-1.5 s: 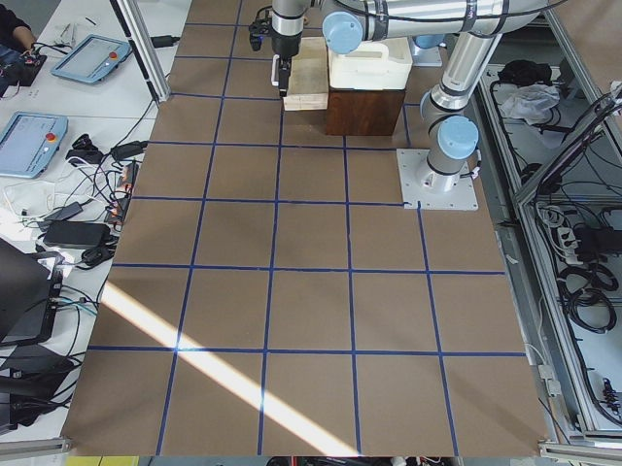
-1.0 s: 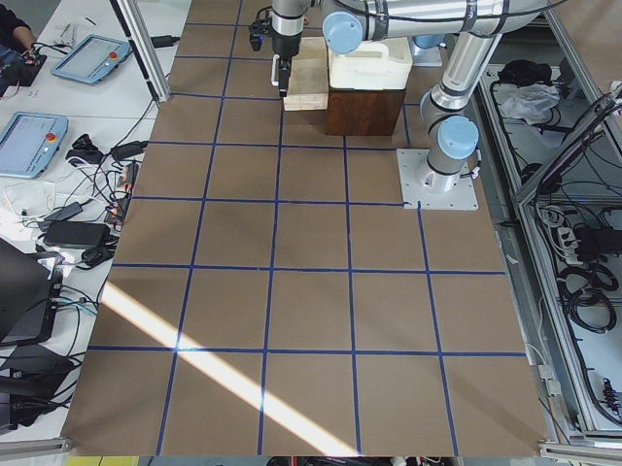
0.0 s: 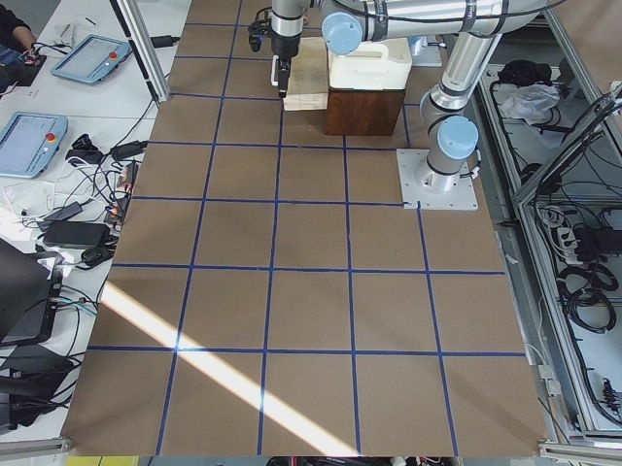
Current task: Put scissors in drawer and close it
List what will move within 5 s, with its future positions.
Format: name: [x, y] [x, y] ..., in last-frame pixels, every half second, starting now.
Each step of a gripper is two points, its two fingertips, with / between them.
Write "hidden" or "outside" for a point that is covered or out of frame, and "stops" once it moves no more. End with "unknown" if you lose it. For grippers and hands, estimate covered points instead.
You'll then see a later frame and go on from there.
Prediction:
robot's right gripper: outside outside [306, 6]/[289, 2] [306, 10]/[290, 7] [305, 12]/[293, 9] [302, 11]/[297, 10] [299, 4]/[297, 4] outside outside outside [278, 3]/[276, 2]

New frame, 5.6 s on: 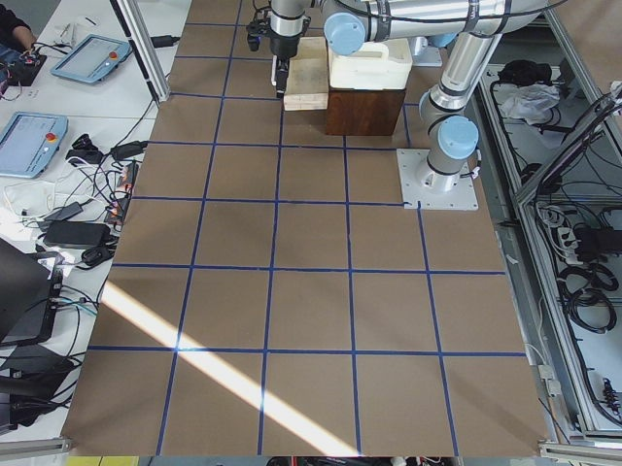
orange-handled scissors: hidden [294, 64] [295, 67] [296, 71] [297, 74] [300, 75] [302, 77] stops
robot's right gripper: [292, 44]/[289, 43] [298, 63]/[296, 62] [299, 68]/[297, 68] [300, 69]/[297, 69] [299, 73]/[297, 72] [300, 74]/[298, 73] [306, 74]/[296, 73] [309, 73]/[290, 70] [304, 64]/[284, 60] [292, 18]/[273, 13] outside

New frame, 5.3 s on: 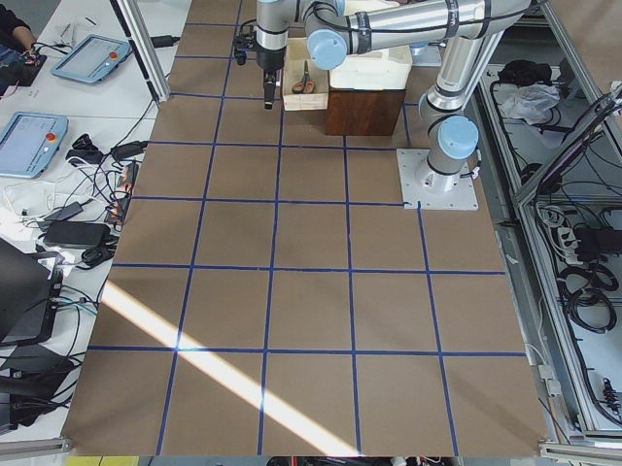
orange-handled scissors: [304, 80] [304, 80] [304, 80] [304, 80] [304, 80] [304, 80] [304, 80] [305, 80] [310, 80] [316, 80] [322, 80]
wooden drawer with white handle: [306, 75] [306, 75] [306, 75] [306, 75] [306, 75] [306, 75] [306, 75] [307, 75] [313, 75] [319, 75] [325, 75]
robot's left gripper: [268, 109]/[269, 89] [250, 92]/[250, 73] [246, 90]/[245, 72] [251, 97]/[248, 80] [261, 100]/[257, 84] [266, 98]/[263, 83] [270, 95]/[266, 80] [274, 91]/[270, 76] [280, 91]/[276, 76] [286, 89]/[282, 75] [293, 89]/[289, 75]

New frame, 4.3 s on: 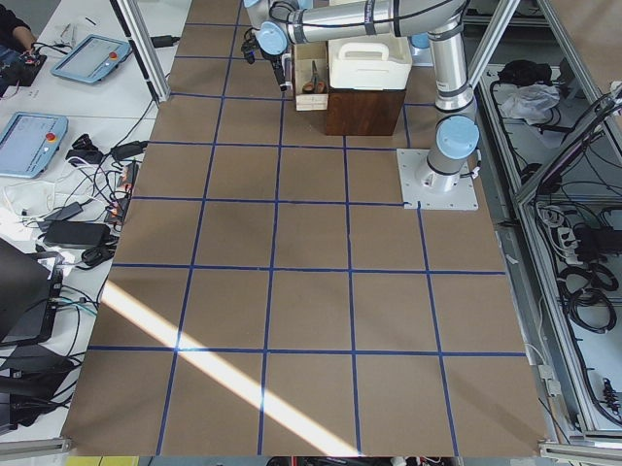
wooden drawer with white handle: [317, 75] [323, 75] [329, 75] [335, 75] [342, 75] [346, 75] stops
robot's left gripper: [284, 90]/[280, 75] [291, 89]/[287, 75] [298, 88]/[293, 75] [305, 88]/[300, 76] [312, 86]/[307, 74] [316, 86]/[311, 75] [317, 86]/[312, 76] [312, 86]/[308, 74] [278, 82]/[274, 66] [246, 91]/[246, 71] [244, 92]/[244, 70]

